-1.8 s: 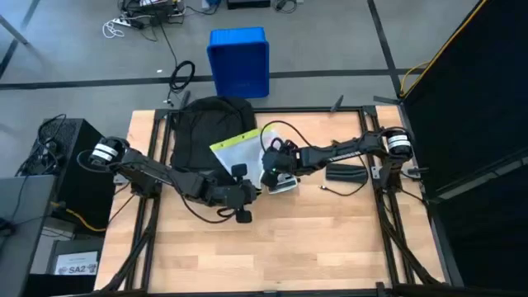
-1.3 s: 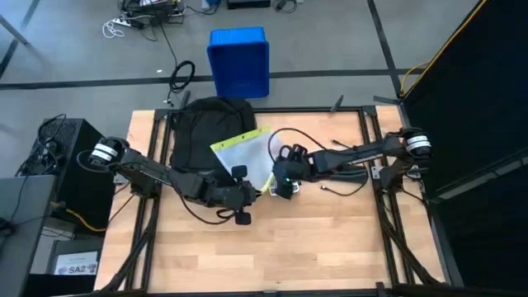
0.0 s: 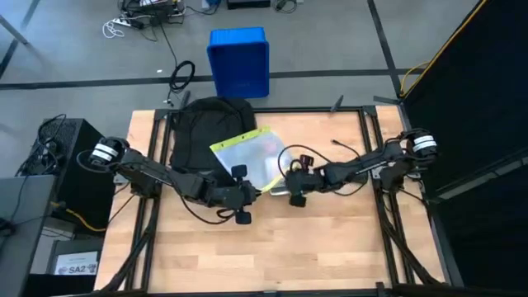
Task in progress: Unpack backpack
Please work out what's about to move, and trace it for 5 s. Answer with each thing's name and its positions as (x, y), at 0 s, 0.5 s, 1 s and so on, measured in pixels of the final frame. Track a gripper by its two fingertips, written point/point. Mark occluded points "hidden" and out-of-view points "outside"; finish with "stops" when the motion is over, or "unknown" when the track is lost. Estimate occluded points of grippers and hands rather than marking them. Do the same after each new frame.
translucent zipper pouch with yellow trim: (253, 158) (252, 158) (253, 158) (254, 158) (255, 159) (257, 159) (258, 160) (263, 164) stops
silver calculator: (283, 177) (283, 177) (283, 177) (283, 177) (283, 179) (283, 181) (282, 183) (285, 191) (290, 192) (298, 203) (302, 205)
small pink and white card pack: (288, 177) (272, 166) (276, 173) (280, 180) (281, 184) (281, 186) (281, 187) (281, 196) (286, 200) (324, 263) (332, 274)
right gripper: (286, 177)/(287, 181) (281, 168)/(282, 173) (290, 168)/(291, 172) (299, 168)/(299, 171) (301, 169)/(301, 173) (299, 173)/(299, 176) (297, 176)/(297, 179) (300, 181)/(300, 184) (303, 177)/(303, 181) (302, 175)/(302, 179) (317, 195)/(316, 203)

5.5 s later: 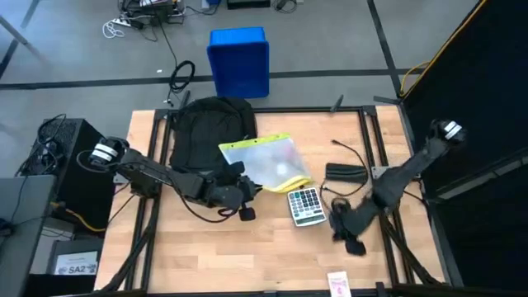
small pink and white card pack: (339, 285) hidden hidden hidden (334, 230) stops
right gripper: (332, 215)/(330, 226) (332, 220)/(331, 229) (332, 225)/(331, 232) (332, 230)/(332, 235) (320, 203)/(320, 215) (308, 181)/(308, 193) (303, 180)/(303, 189) (301, 180)/(301, 186) (298, 175)/(298, 179) (299, 172)/(299, 175) (305, 167)/(305, 169)

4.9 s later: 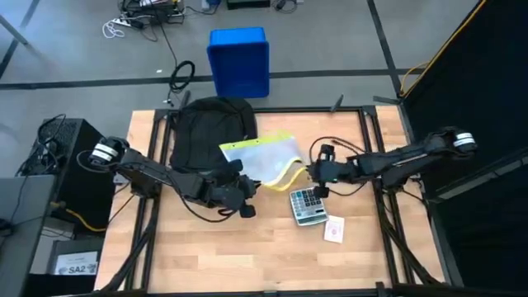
silver calculator: (309, 206) (309, 206) (309, 206) (309, 206) (306, 205) (297, 200) (293, 196) stops
left gripper: (262, 184)/(262, 181) (259, 171)/(258, 168) (258, 169)/(257, 167) (257, 168)/(256, 166) (257, 169)/(256, 166) (261, 171)/(256, 165) stops
right gripper: (305, 167)/(305, 170) (305, 163)/(305, 167) (303, 180)/(303, 186) (301, 194)/(302, 203) (299, 199)/(302, 204) (294, 195)/(297, 199) (291, 190)/(294, 195) (288, 190)/(290, 195) stops

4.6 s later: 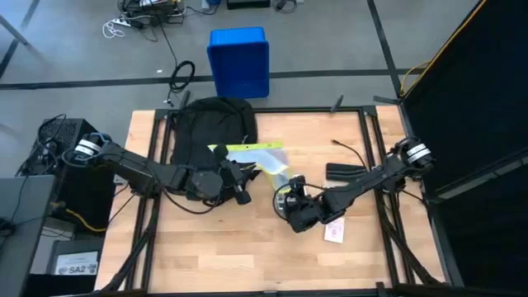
translucent zipper pouch with yellow trim: (258, 163) (258, 163) (253, 159) (250, 156) (252, 157) (253, 157) (254, 157) (253, 158) (261, 159) (276, 163) (282, 165)
right gripper: (287, 193)/(290, 197) (285, 187)/(289, 191) (283, 178)/(285, 182) (283, 172)/(285, 177) (297, 181)/(297, 187) (290, 177)/(289, 186) (290, 180)/(286, 193) (291, 172)/(287, 182) (295, 168)/(293, 172) (303, 164)/(303, 166) (309, 161)/(308, 164)

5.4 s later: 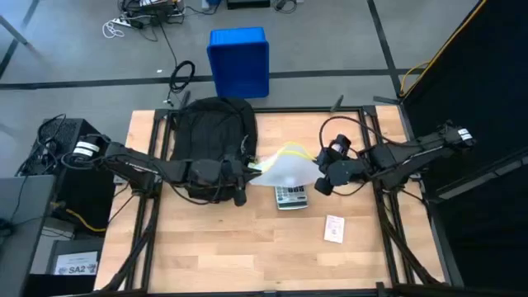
translucent zipper pouch with yellow trim: (287, 167) (288, 171) (290, 182) (291, 196) (290, 174) (286, 173) (286, 173) (288, 174) (290, 174) stops
silver calculator: (291, 192) (291, 192) (291, 194) (290, 205) stops
left gripper: (262, 173)/(262, 171) (271, 181)/(271, 179) (276, 197)/(276, 195) (278, 210)/(278, 208) (275, 179)/(275, 177) (270, 176)/(270, 173) stops
right gripper: (314, 159)/(313, 162) (316, 171)/(315, 173) (318, 190)/(317, 192) (314, 191)/(314, 194) (309, 164)/(309, 167) (309, 166)/(308, 169) (307, 171)/(306, 177) (302, 189)/(301, 201) (294, 219)/(293, 232) (292, 214)/(293, 226) (293, 214)/(295, 218)

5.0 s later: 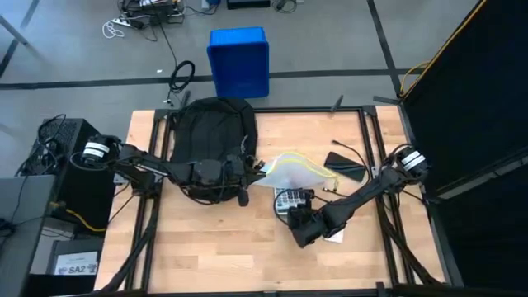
translucent zipper pouch with yellow trim: (292, 172) (293, 175) (293, 176) (293, 177) (292, 178) (292, 179) (292, 179) (292, 178) (293, 178) (294, 178) (298, 181)
silver calculator: (291, 204) (295, 200) (299, 186) (301, 178) (301, 179) (302, 180) (305, 175) (301, 181) (302, 180) stops
right gripper: (293, 214)/(295, 218) (301, 212)/(302, 216) (303, 191)/(304, 195) (302, 177)/(303, 181) (303, 177)/(303, 181) (303, 177)/(304, 181) (306, 173)/(306, 178) (303, 175)/(303, 180) (304, 173)/(304, 178) (307, 169)/(306, 174) (301, 170)/(299, 175)

